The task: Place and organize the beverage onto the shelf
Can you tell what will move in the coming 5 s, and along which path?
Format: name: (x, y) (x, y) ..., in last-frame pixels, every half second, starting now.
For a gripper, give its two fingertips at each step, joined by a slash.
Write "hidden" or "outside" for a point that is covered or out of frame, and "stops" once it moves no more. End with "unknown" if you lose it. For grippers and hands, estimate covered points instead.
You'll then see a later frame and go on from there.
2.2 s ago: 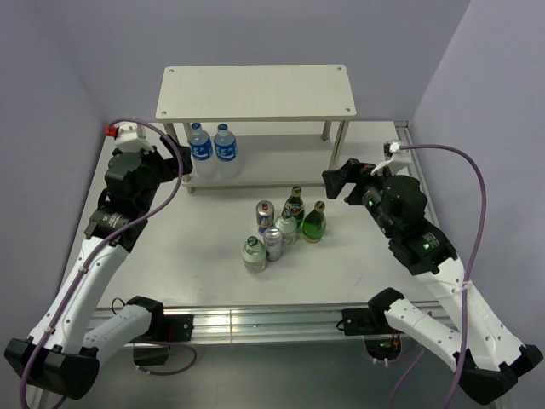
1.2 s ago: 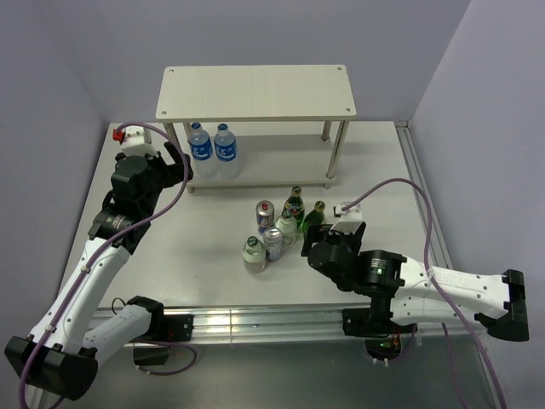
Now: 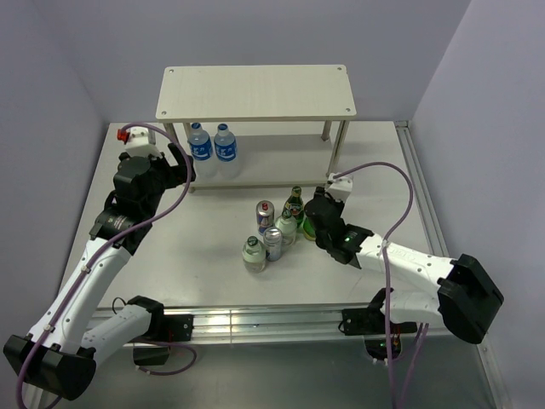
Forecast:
green glass bottle with yellow label: (314, 222) hidden hidden hidden hidden hidden hidden (299, 151) stops
robot's right gripper: (318, 199)/(328, 201) (325, 201)/(335, 202) (329, 164)/(339, 166) (318, 142)/(327, 144) (310, 136)/(318, 138) (308, 128)/(316, 131) (298, 124)/(321, 132) (299, 132)/(326, 139) (305, 146)/(334, 152) (290, 181)/(318, 180) (283, 190)/(305, 189)

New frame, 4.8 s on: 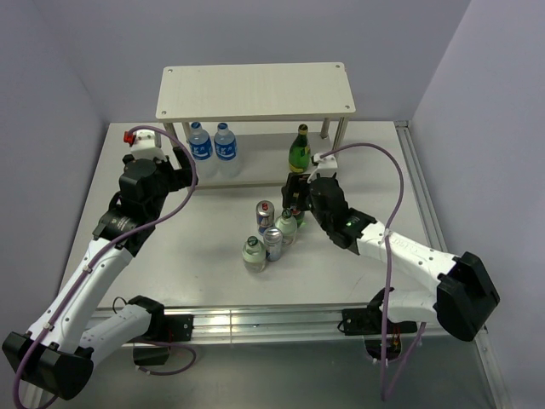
green glass bottle with red emblem: (294, 209) (294, 209) (291, 207) (288, 197) (281, 182) (275, 168) (273, 158) hidden hidden (278, 152) (278, 152)
robot's right gripper: (283, 189)/(308, 187) (287, 191)/(302, 190) (290, 188)/(299, 188) (292, 180)/(301, 179) (277, 154)/(287, 153) (271, 148)/(280, 147) (267, 132)/(276, 131) (273, 133)/(283, 133) (265, 123)/(291, 125) (277, 127)/(308, 130) (286, 197)/(312, 196)

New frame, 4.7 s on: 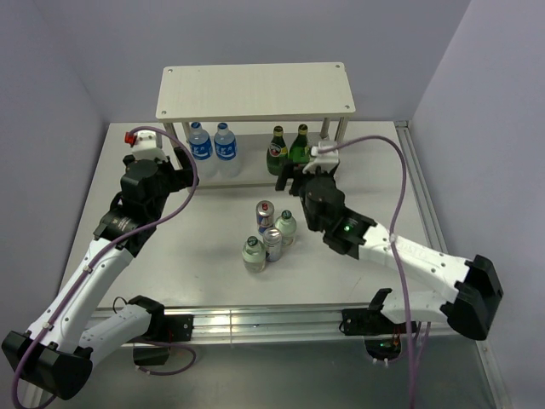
clear glass bottle with green cap: (286, 228) (286, 228) (286, 228) (287, 229) (296, 214) (316, 151) (328, 85) (320, 79) (313, 74) stops
robot's right gripper: (282, 163)/(311, 163) (278, 206)/(303, 204) (276, 210)/(297, 209) (283, 206)/(292, 206) (293, 204)/(302, 203) (323, 125)/(335, 125) (335, 32)/(348, 34) (318, 35)/(329, 35) (313, 35)/(324, 35) (303, 40)/(326, 42) (294, 61)/(329, 62)

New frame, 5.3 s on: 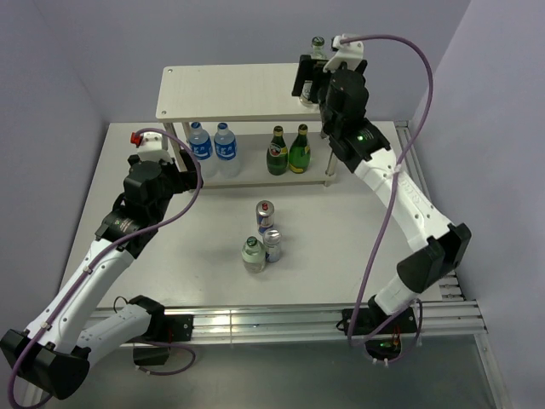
clear glass bottle with green cap: (254, 255) (254, 255) (254, 255) (254, 255) (254, 255) (253, 249) (252, 239) (250, 164) (263, 92) (285, 72) (286, 74)
blue and silver can: (272, 245) (272, 245) (272, 245) hidden hidden hidden hidden (267, 234) stops
robot's right gripper: (300, 70)/(335, 72) (262, 193)/(294, 183) (242, 236)/(270, 224) (238, 242)/(265, 231) (242, 237)/(253, 233) (244, 237)/(253, 233) (246, 225)/(255, 220) (238, 133)/(250, 129) (259, 40)/(272, 39) (280, 32)/(292, 30) (280, 36)/(291, 35)

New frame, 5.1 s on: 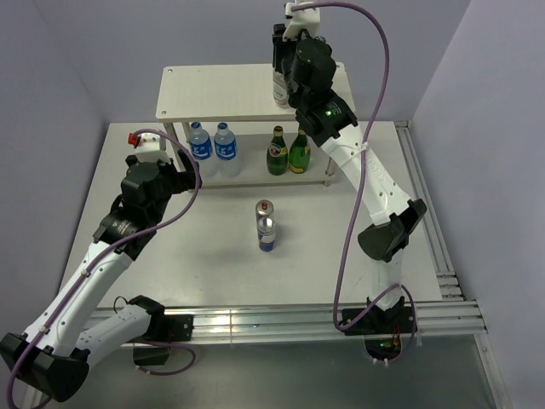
blue and silver can: (267, 234) (267, 234) (267, 234) (267, 234) (267, 234) hidden hidden hidden hidden (188, 87) (184, 83)
robot's left gripper: (164, 167)/(197, 163) (165, 167)/(198, 163) (166, 167)/(198, 164) (177, 169)/(209, 169) (235, 212)/(265, 221) (253, 238)/(282, 245) (252, 231)/(280, 232) (255, 225)/(272, 226) (247, 197)/(267, 199) (185, 82)/(209, 80) (169, 79)/(190, 78)
robot's right gripper: (280, 36)/(291, 35) (273, 37)/(296, 36) (268, 47)/(306, 46) (279, 90)/(319, 89) (331, 170)/(364, 174) (342, 181)/(375, 185) (347, 186)/(380, 190) (342, 189)/(375, 192) (343, 188)/(377, 191) (348, 188)/(380, 192) (351, 189)/(383, 193)

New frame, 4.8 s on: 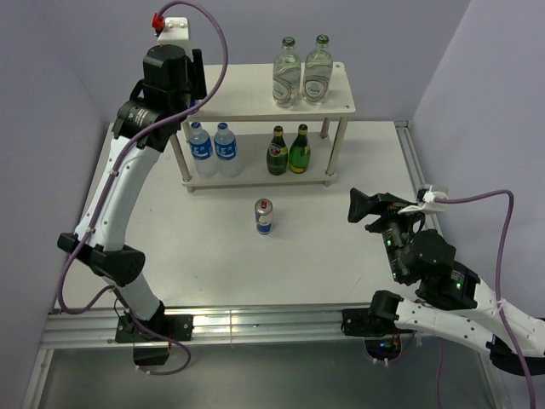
robot's left gripper: (175, 78)/(197, 77) (171, 76)/(192, 75) (170, 81)/(197, 78) (164, 96)/(199, 92) (185, 170)/(218, 168) (235, 233)/(263, 237) (254, 219)/(282, 221) (255, 209)/(272, 209) (250, 178)/(268, 179) (206, 69)/(231, 67) (207, 78)/(228, 79)

